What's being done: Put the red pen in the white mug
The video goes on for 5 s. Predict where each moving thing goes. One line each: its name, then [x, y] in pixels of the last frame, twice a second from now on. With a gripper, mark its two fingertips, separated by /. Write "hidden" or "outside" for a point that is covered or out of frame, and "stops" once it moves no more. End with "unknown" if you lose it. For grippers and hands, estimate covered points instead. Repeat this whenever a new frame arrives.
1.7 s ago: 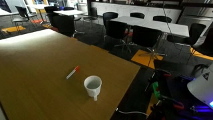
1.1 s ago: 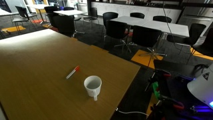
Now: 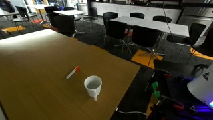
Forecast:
gripper: outside [112, 5]/[122, 10] [108, 16]/[119, 21] [106, 15]/[118, 21] [86, 23]/[100, 28] [77, 39]/[91, 42] [77, 52]/[89, 55] [74, 57]/[85, 60] [71, 63]/[82, 66] [71, 65]/[82, 68] [71, 66]/[81, 68]

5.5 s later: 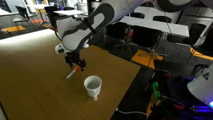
red-capped pen: [73, 72] [73, 72] [73, 72] [72, 72] [74, 66] [77, 63] [81, 63] [85, 64] [90, 64] [96, 65] [99, 65]
gripper: [72, 68]/[82, 70] [70, 68]/[79, 71] [70, 70]/[77, 72] [72, 71]/[74, 72] [74, 65]/[76, 66] [77, 63]/[79, 63] [80, 63]/[82, 63] [85, 64]/[88, 65] [88, 65]/[91, 66] [94, 67]/[97, 67] [97, 67]/[100, 67]

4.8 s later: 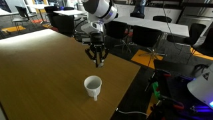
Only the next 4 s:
red-capped pen: [99, 66] [99, 65] [100, 68] [100, 73] [98, 79] [95, 86] [93, 88] stops
gripper: [97, 67]/[100, 67] [97, 67]/[100, 67] [98, 70]/[101, 69] [98, 75]/[102, 75] [96, 81]/[99, 80] [94, 84]/[98, 83] [88, 82]/[101, 80] [85, 72]/[104, 71] [91, 66]/[110, 65]

